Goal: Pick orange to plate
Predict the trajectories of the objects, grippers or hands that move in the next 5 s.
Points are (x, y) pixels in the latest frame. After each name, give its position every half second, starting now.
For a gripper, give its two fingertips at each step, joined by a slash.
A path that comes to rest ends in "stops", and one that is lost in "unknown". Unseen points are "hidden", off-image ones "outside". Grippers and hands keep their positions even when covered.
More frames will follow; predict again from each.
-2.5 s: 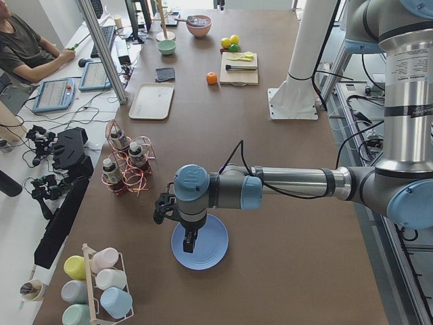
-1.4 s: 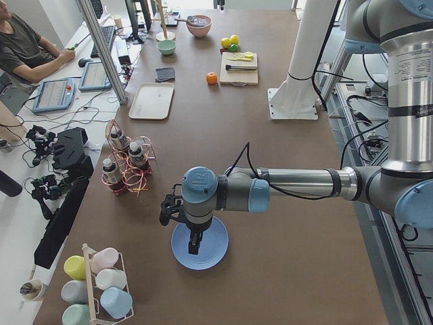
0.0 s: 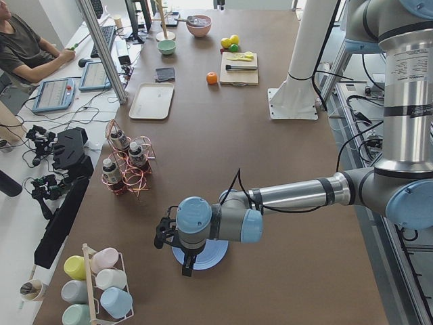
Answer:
blue plate: (200, 241) (200, 241) (200, 241) (200, 241) (200, 241) (200, 241) (197, 224) (191, 190) (186, 156) (200, 127) (214, 102)
robot's left gripper: (188, 271)/(194, 245) (191, 279)/(196, 254) (193, 278)/(199, 254) (193, 276)/(198, 253) (194, 276)/(199, 255) (197, 277)/(201, 260) (198, 271)/(199, 266) (188, 244)/(189, 243) (180, 181)/(180, 180) (199, 134)/(199, 133) (216, 117)/(216, 116)
robot's right gripper: (222, 11)/(219, 7) (222, 12)/(219, 7) (222, 12)/(219, 8) (222, 12)/(219, 8) (223, 12)/(219, 8) (223, 12)/(219, 8) (222, 12)/(219, 8) (222, 12)/(218, 8) (215, 14)/(212, 9) (206, 22)/(203, 18) (206, 37)/(204, 32)

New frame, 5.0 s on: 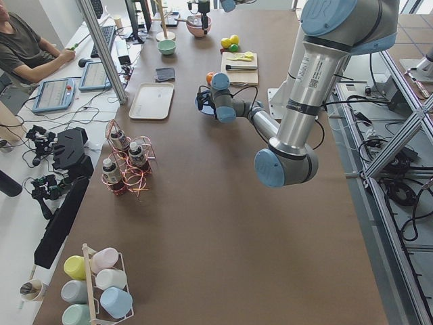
blue plate: (213, 102) (217, 101) (222, 101) stops
orange: (212, 78) (212, 78) (212, 78) (212, 78) (212, 78) (212, 78) (212, 78) (212, 78) (211, 78) (215, 85) (220, 93)
robot's left gripper: (215, 117)/(215, 117) (222, 116)/(222, 116) (224, 114)/(224, 114) (224, 115)/(223, 104) (223, 115)/(222, 101) (223, 114)/(222, 100) (222, 114)/(221, 100) (222, 114)/(220, 100) (221, 113)/(219, 99) (207, 121)/(207, 106) (198, 131)/(199, 115)
robot's right gripper: (206, 35)/(204, 31) (209, 56)/(208, 51) (211, 68)/(210, 62) (211, 75)/(210, 69) (212, 79)/(210, 72) (212, 80)/(211, 73) (213, 81)/(211, 74) (213, 81)/(212, 75) (213, 82)/(212, 76) (215, 89)/(215, 83) (225, 101)/(224, 95)

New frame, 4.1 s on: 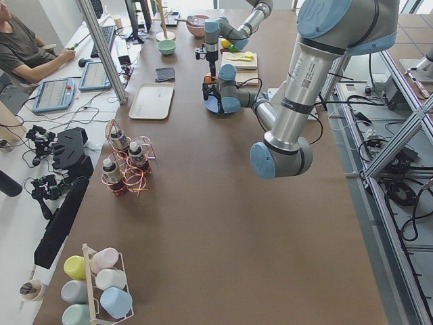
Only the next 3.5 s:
orange: (210, 79) (216, 87) (222, 95) hidden hidden hidden hidden (225, 100)
robot's left gripper: (219, 113)/(218, 99) (203, 125)/(204, 110) (198, 131)/(199, 115) (199, 130)/(199, 115) (193, 134)/(195, 119) (181, 158)/(188, 142) (189, 202)/(197, 181) (196, 220)/(202, 197)
robot's right gripper: (212, 82)/(211, 77) (219, 92)/(218, 87) (225, 102)/(225, 96) (226, 103)/(225, 96) (215, 80)/(215, 73) (203, 39)/(201, 33) (209, 10)/(205, 4) (217, 4)/outside

